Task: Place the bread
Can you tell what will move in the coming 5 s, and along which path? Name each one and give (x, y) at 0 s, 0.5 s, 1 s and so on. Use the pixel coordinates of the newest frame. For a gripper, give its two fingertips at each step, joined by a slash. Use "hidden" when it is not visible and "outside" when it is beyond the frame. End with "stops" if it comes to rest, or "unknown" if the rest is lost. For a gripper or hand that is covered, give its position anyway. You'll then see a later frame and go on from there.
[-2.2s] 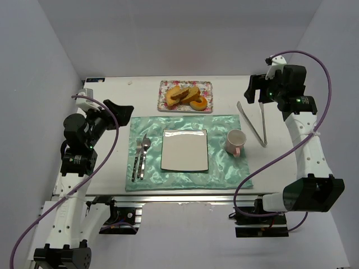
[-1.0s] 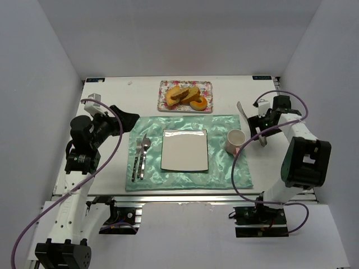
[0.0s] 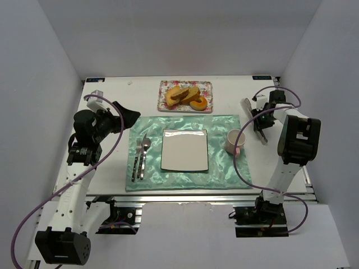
metal tongs: (255, 120) (259, 105) (233, 97) (217, 96) (213, 96) (213, 107) (202, 142) (205, 140) (207, 118) (209, 96) (209, 100)
large seeded bread slice: (191, 95) (191, 95) (191, 95) (190, 95) (191, 89) (187, 103) (173, 149) (176, 151) stops
small seeded bread slice: (180, 94) (180, 94) (180, 94) (180, 94) (179, 93) (181, 94) (187, 100) stops
robot's left gripper: (126, 117)/(139, 113) (126, 114)/(139, 110) (127, 114)/(140, 110) (127, 115)/(139, 111) (126, 116)/(139, 112) (129, 116)/(140, 112) (130, 120)/(142, 116) (132, 124)/(143, 120) stops
robot's right gripper: (255, 130)/(260, 129) (259, 116)/(263, 115) (232, 105)/(238, 103) (217, 104)/(224, 104) (213, 104)/(215, 104) (216, 107)/(218, 106) (215, 145)/(216, 143) (214, 146)/(217, 139) (217, 115)/(221, 110) (211, 105)/(216, 103) (209, 106)/(215, 104)

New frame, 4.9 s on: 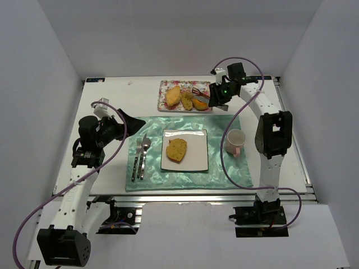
metal tongs: (209, 99) (207, 101) (206, 98) (212, 130) (217, 142) (209, 126) (190, 107) (189, 102) (186, 102) stops
small seeded bread slice: (187, 100) (187, 101) (184, 99) (189, 138) (193, 147) (194, 144) stops
robot's left gripper: (133, 126)/(144, 121) (134, 126)/(145, 122) (138, 135)/(152, 132) (128, 132)/(144, 129) (128, 134)/(144, 130) stops
robot's right gripper: (210, 106)/(215, 103) (209, 106)/(213, 105) (210, 104)/(212, 103) (220, 128)/(221, 126) (224, 148)/(226, 141) (219, 129)/(223, 122) (196, 114)/(199, 106) (194, 106)/(197, 98) (195, 111)/(197, 101) (192, 107)/(194, 99) (192, 108)/(194, 104)

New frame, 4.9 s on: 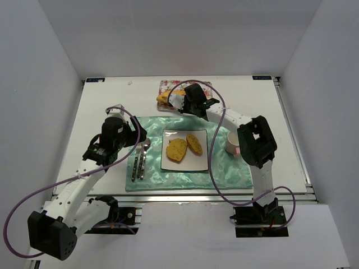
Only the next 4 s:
metal tongs: (185, 100) (191, 98) (202, 141) (199, 148) (200, 147) (217, 115) (257, 117) (259, 130) (258, 131)
plain yellow bread slice: (170, 96) (175, 94) (182, 136) (179, 141) (181, 145) stops
robot's right gripper: (192, 108)/(193, 103) (198, 103)/(200, 99) (213, 142)/(213, 138) (209, 152)/(208, 141) (210, 152)/(210, 140) (218, 128)/(222, 122) (260, 118)/(265, 117) (256, 141)/(266, 141) (264, 130)/(281, 128)

